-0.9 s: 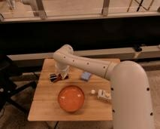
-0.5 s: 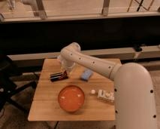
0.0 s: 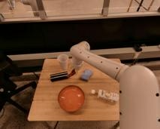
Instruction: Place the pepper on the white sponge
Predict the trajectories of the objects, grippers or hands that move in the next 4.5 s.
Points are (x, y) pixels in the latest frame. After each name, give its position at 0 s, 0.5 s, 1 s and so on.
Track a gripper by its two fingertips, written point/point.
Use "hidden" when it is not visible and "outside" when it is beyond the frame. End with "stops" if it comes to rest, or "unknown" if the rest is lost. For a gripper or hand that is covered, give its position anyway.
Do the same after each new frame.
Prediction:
red pepper: (72, 73) (74, 73) (76, 72) (79, 73) (82, 74) (83, 74) (83, 75) (82, 75) (84, 75) (84, 76)
robot's right gripper: (75, 75)/(74, 74) (78, 75)/(77, 74) (79, 74)/(78, 73) (83, 75)/(82, 74) (85, 76)/(84, 75) (86, 75)/(85, 75) (86, 76)/(83, 74) (89, 80)/(80, 72) (91, 80)/(80, 71) (90, 80)/(79, 71)

